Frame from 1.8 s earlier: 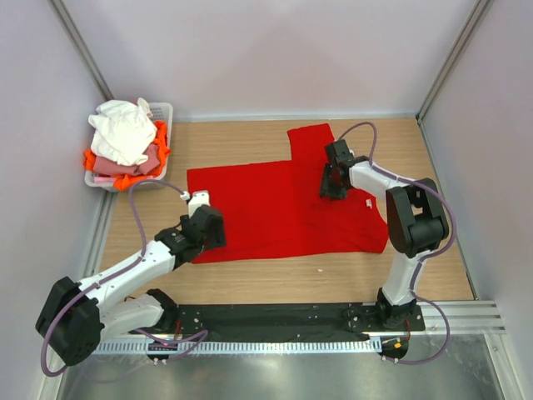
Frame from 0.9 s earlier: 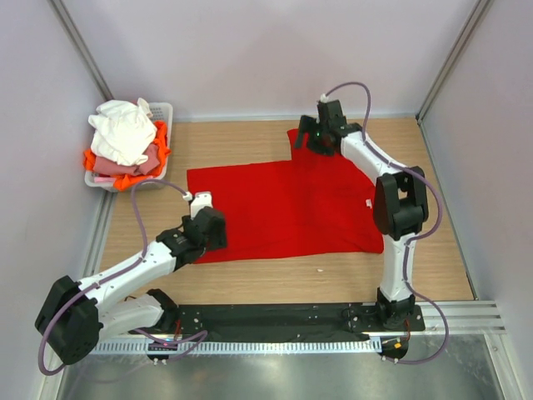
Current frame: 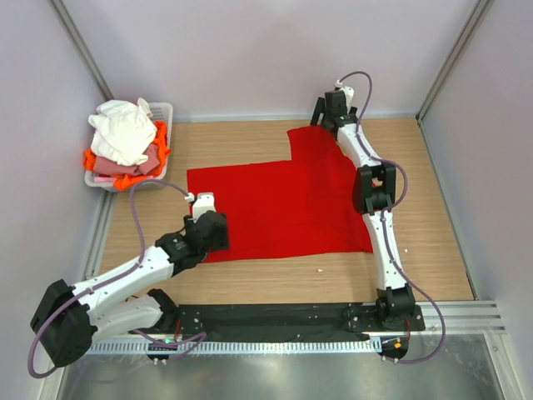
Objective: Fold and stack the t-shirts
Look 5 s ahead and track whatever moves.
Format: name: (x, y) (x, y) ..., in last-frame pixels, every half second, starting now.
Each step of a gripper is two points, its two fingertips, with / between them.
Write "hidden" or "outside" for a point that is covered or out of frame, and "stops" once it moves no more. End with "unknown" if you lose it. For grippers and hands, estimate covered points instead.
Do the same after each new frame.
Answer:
robot's left gripper: (204, 236)/(224, 235) (203, 236)/(223, 235) (203, 230)/(225, 228) (186, 176)/(203, 167) (192, 161)/(207, 153) (194, 157)/(208, 149) (198, 165)/(206, 160) (204, 162)/(204, 162) (207, 173)/(207, 173) (200, 181)/(200, 181) (194, 179)/(194, 179)
robot's right gripper: (317, 122)/(339, 128) (314, 126)/(325, 129) (320, 133)/(320, 133) (333, 125)/(333, 125) (358, 135)/(358, 135) (358, 133)/(358, 133) (358, 133)/(358, 133) (348, 128)/(348, 128) (341, 121)/(341, 121) (357, 154)/(357, 154) (374, 164)/(374, 164)

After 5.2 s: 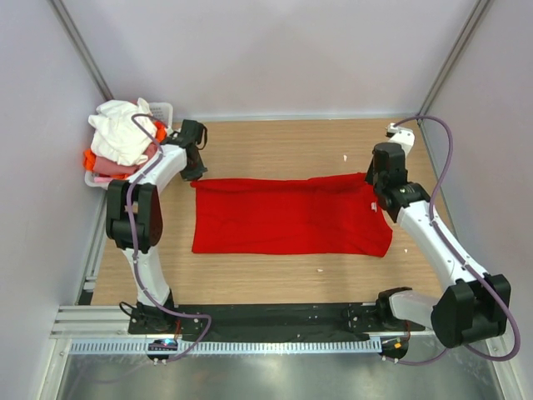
red t-shirt: (291, 216) (292, 217) (292, 218) (287, 212) (282, 208) (283, 208) (284, 209) (286, 210) (289, 207) stops
robot's left gripper: (194, 179)/(194, 179) (194, 189)/(194, 188) (170, 207)/(196, 195) (199, 206)/(220, 200) (212, 219)/(231, 215) (282, 272)/(307, 273) (249, 255)/(280, 255) (235, 242)/(265, 243) (215, 246)/(246, 246) (214, 256)/(241, 256) (222, 254)/(248, 253)
robot's right gripper: (378, 169)/(378, 169) (388, 177)/(388, 177) (377, 198)/(402, 213) (343, 208)/(364, 219) (314, 171)/(335, 177) (262, 139)/(279, 144) (267, 146)/(285, 150) (256, 138)/(276, 140) (281, 134)/(300, 141) (268, 144)/(285, 145) (271, 141)/(282, 141)

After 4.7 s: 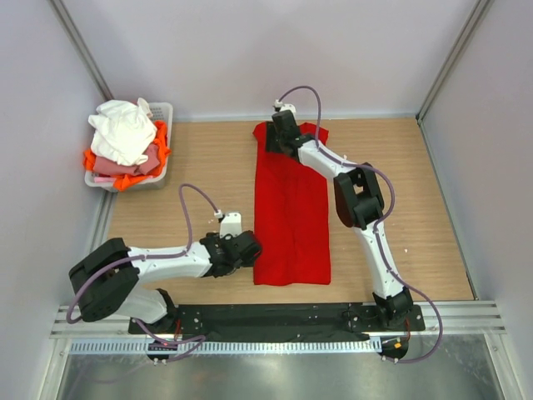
robot's right gripper: (268, 146)/(281, 145) (272, 146)/(281, 145) (274, 153)/(278, 153) (277, 155)/(277, 155) (290, 155)/(290, 155) (305, 164)/(305, 164) (322, 168)/(322, 168) (316, 171)/(337, 179) (296, 141)/(307, 144) (292, 151)/(301, 153) (315, 150)/(325, 153)

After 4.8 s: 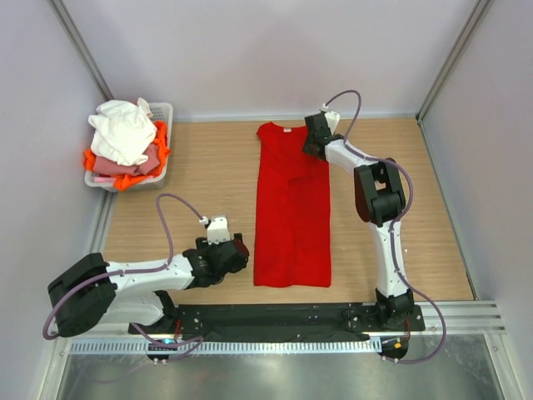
red t-shirt: (293, 205) (293, 205) (293, 205) (293, 205) (293, 205) (293, 206) (294, 203) (296, 193) (296, 180) stops
robot's left gripper: (215, 256)/(240, 253) (215, 256)/(240, 253) (236, 270)/(260, 270) (239, 273)/(263, 272) (252, 269)/(260, 269) (261, 278)/(261, 278) (264, 265)/(264, 265) (258, 219)/(259, 219) (270, 179)/(270, 179) (249, 160)/(274, 154) (240, 189)/(265, 181)
robot's right gripper: (309, 149)/(317, 152) (318, 144)/(339, 152) (318, 248)/(338, 254) (325, 277)/(337, 281) (321, 276)/(323, 277) (322, 279)/(323, 279) (326, 273)/(327, 273) (329, 215)/(330, 216) (329, 188)/(330, 188) (324, 154)/(343, 161) (325, 196)/(345, 204)

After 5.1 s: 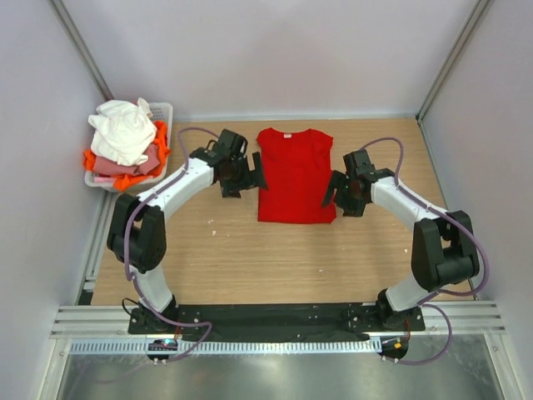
red t-shirt: (296, 176) (296, 176) (296, 177) (296, 196) (295, 194) (293, 187) (292, 180) (292, 178) (294, 184) (303, 188) (305, 188)
robot's left gripper: (242, 196)/(267, 188) (247, 218)/(268, 210) (265, 220)/(266, 220) (263, 237)/(263, 237) (260, 215)/(260, 215) (258, 174)/(259, 174) (226, 174)/(247, 162) (268, 162)/(275, 159) (262, 214)/(266, 212) (238, 221)/(256, 216) (222, 243)/(240, 239)
robot's right gripper: (323, 205)/(344, 213) (321, 215)/(331, 219) (324, 217)/(325, 218) (330, 235)/(331, 236) (332, 209)/(334, 210) (326, 169)/(328, 170) (319, 150)/(339, 157) (307, 160)/(318, 166) (316, 188)/(320, 191) (322, 182)/(338, 192) (286, 189)/(307, 193)

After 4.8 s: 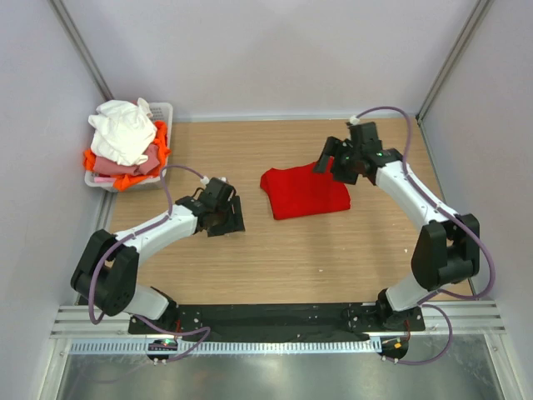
red t-shirt: (306, 189) (304, 187) (310, 175) (349, 152) (376, 138) (378, 138) (378, 138) (384, 138) (394, 139) stops
robot's left gripper: (225, 232)/(243, 228) (225, 240)/(241, 237) (232, 236)/(248, 234) (239, 232)/(252, 231) (242, 231)/(255, 230) (244, 230)/(256, 229) (246, 228)/(258, 227) stops
robot's right gripper: (313, 171)/(332, 178) (286, 199)/(307, 200) (281, 193)/(301, 192) (333, 154)/(353, 152) (351, 142)/(371, 137) (308, 132)/(309, 132) (336, 143)/(336, 143) (348, 143)/(348, 143) (363, 143)/(363, 143) (363, 150)/(383, 153) (386, 174)/(407, 177)

